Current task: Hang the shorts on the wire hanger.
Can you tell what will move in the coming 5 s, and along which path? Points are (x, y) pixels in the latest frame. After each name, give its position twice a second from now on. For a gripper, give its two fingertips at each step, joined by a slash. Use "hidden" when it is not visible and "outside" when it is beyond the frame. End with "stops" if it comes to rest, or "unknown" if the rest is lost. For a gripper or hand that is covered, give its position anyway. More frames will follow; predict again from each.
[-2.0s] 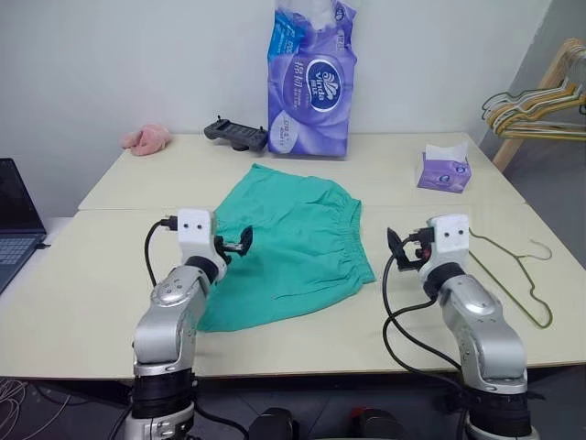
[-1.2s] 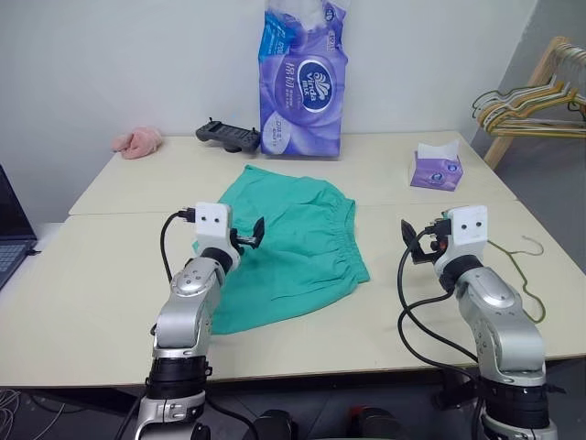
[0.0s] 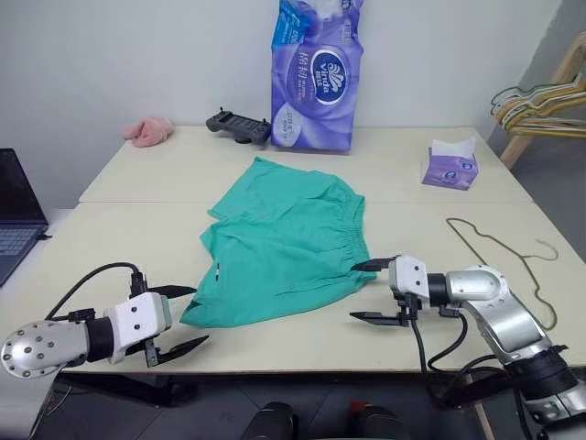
green shorts: (279, 246) (277, 244) (279, 246) (280, 245) (281, 242) (300, 229) (243, 60) (234, 184) (238, 266) stops
olive green wire hanger: (511, 268) (509, 266) (511, 266) (510, 265) (510, 265) (494, 261) (482, 248) (475, 248) (480, 257) stops
left gripper: (198, 291)/(210, 335) (212, 294)/(222, 336) (224, 285)/(233, 324) (232, 300)/(233, 318) (228, 306)/(233, 312) (261, 198)/(265, 202) outside (224, 286)/(226, 290) (219, 344)/(219, 358) (217, 329)/(214, 338) (220, 331)/(218, 341)
right gripper: (350, 269)/(349, 313) (350, 258)/(349, 299) (351, 258)/(351, 294) (354, 276)/(354, 285) (361, 280)/(361, 284) (365, 215)/(365, 219) outside (368, 224)/(368, 226) (342, 231)/(343, 235) (320, 237)/(328, 258) (287, 235)/(307, 263)

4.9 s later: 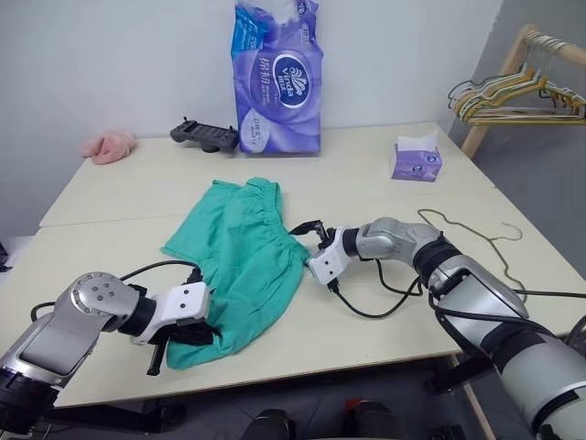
green shorts: (236, 268) (233, 269) (227, 267) (233, 266) (250, 232) (279, 153) (309, 73) (312, 72) (304, 210) (296, 254) (294, 266)
left gripper: (221, 331)/(218, 340) (219, 334)/(216, 343) (218, 326)/(215, 335) (222, 324)/(220, 332) (227, 320)/(224, 328) outside outside outside (224, 293)/(224, 299) (227, 315)/(227, 322) (229, 320)/(231, 328)
right gripper: (287, 234)/(307, 262) (287, 239)/(306, 268) (273, 254)/(295, 275) (296, 251)/(305, 260) (325, 216)/(328, 220) (353, 126)/(357, 130) (382, 36)/(385, 40) (381, 66)/(384, 70) (360, 230)/(361, 235) (361, 283)/(361, 288) (367, 295)/(367, 300)

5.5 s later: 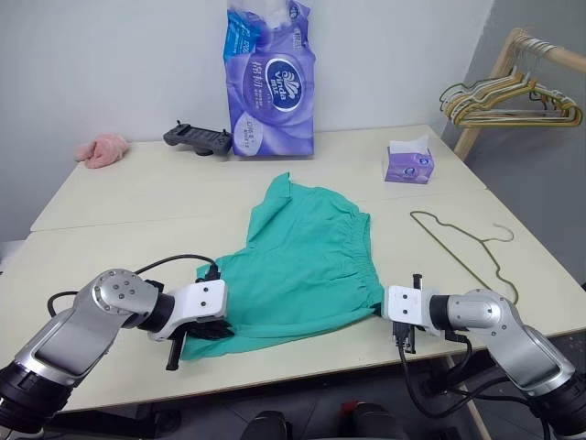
green shorts: (292, 277) (290, 281) (287, 290) (287, 291) (287, 291) (286, 291) (284, 288) (282, 286) (284, 286) (279, 289) (272, 293)
olive green wire hanger: (472, 256) (472, 256) (474, 256) (475, 256) (475, 256) (475, 256) (474, 256) (472, 256) (475, 257) (469, 252) (457, 247)
left gripper: (231, 324)/(234, 334) (235, 319)/(231, 360) (236, 308)/(226, 358) (257, 242)/(273, 271) (241, 221)/(274, 232) (226, 221)/(262, 222) (205, 234)/(223, 235) (182, 238)/(187, 240) (259, 186)/(264, 188) (329, 250)/(331, 254) (345, 239)/(352, 265)
right gripper: (373, 306)/(373, 312) (369, 301)/(372, 341) (376, 309)/(393, 359) (377, 245)/(370, 286) (372, 228)/(358, 266) (368, 229)/(352, 266) (368, 230)/(352, 267) (368, 231)/(352, 268) (396, 230)/(374, 262) (496, 245)/(471, 263) (508, 243)/(484, 263)

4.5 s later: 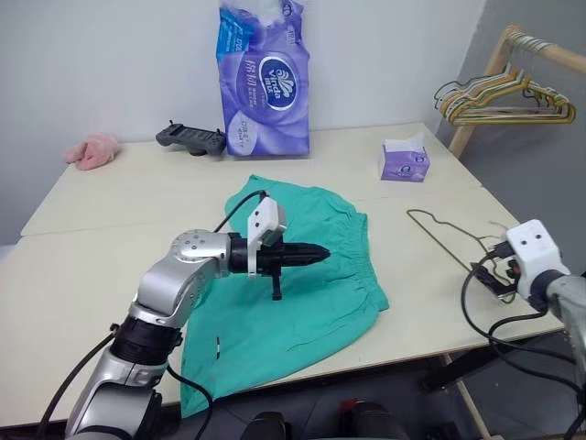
olive green wire hanger: (469, 252) (457, 247) (457, 247) (455, 247) (454, 247) (448, 247) (443, 247) (446, 248) (450, 246) (461, 207) (457, 199)
left gripper: (329, 250)/(331, 254) (345, 239)/(352, 265) (350, 231)/(357, 271) (356, 230)/(365, 273) (359, 230)/(368, 274) (365, 232)/(374, 276) (365, 234)/(375, 277) (366, 229)/(377, 272) (365, 226)/(377, 269) (355, 213)/(371, 253) (337, 172)/(361, 203)
right gripper: (496, 245)/(471, 263) (508, 243)/(484, 263) (505, 243)/(481, 265) (495, 239)/(472, 264) (488, 243)/(469, 266) (482, 253)/(473, 265) (479, 258)/(475, 263) (481, 259)/(478, 263) (484, 256)/(483, 259) (501, 216)/(498, 219) (503, 204)/(500, 207)

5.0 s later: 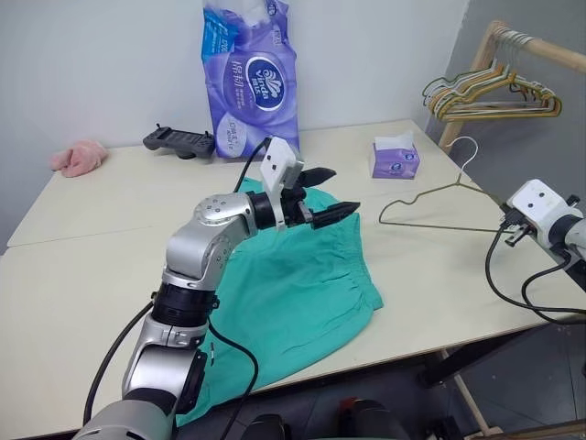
olive green wire hanger: (457, 199) (439, 185) (415, 174) (384, 162) (376, 157) (375, 157) (354, 147) (342, 179) (347, 197) (354, 205) (351, 209)
left gripper: (337, 172)/(361, 203) (324, 200)/(349, 220) (320, 193)/(337, 219) (334, 208)/(348, 237) (335, 216)/(346, 234) (337, 221)/(342, 228) (325, 214)/(326, 217) (292, 194)/(292, 198) (291, 188)/(291, 193) (299, 190)/(299, 195) (296, 194)/(296, 198)
right gripper: (503, 204)/(500, 207) (485, 171)/(484, 175) (451, 153)/(450, 157) (422, 132)/(421, 136) (416, 122)/(415, 125) (415, 120)/(414, 124) (424, 125)/(412, 169) (424, 147)/(408, 193) (416, 162)/(406, 204) (407, 166)/(398, 209) (408, 174)/(400, 211)

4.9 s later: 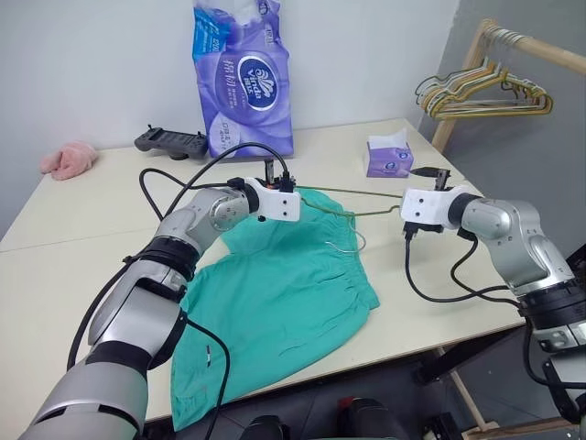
olive green wire hanger: (351, 209) (352, 210) (352, 203) (367, 215) (402, 231) (433, 244) (438, 270) (431, 285) (443, 295) (435, 287) (438, 299)
left gripper: (296, 193)/(296, 198) (297, 195)/(297, 200) (297, 195)/(297, 200) (282, 169)/(288, 200) (270, 172)/(281, 212) (283, 222)/(294, 260) (290, 248)/(301, 284) (277, 251)/(289, 287) (271, 256)/(284, 291) stops
right gripper: (409, 171)/(401, 213) (401, 182)/(397, 203) (396, 196)/(396, 201) (414, 208)/(414, 213) (440, 241)/(440, 246) (446, 290)/(446, 293) (447, 329)/(447, 332) (442, 342)/(442, 345) (455, 350)/(455, 353) (450, 346)/(450, 348) (449, 357)/(449, 359)

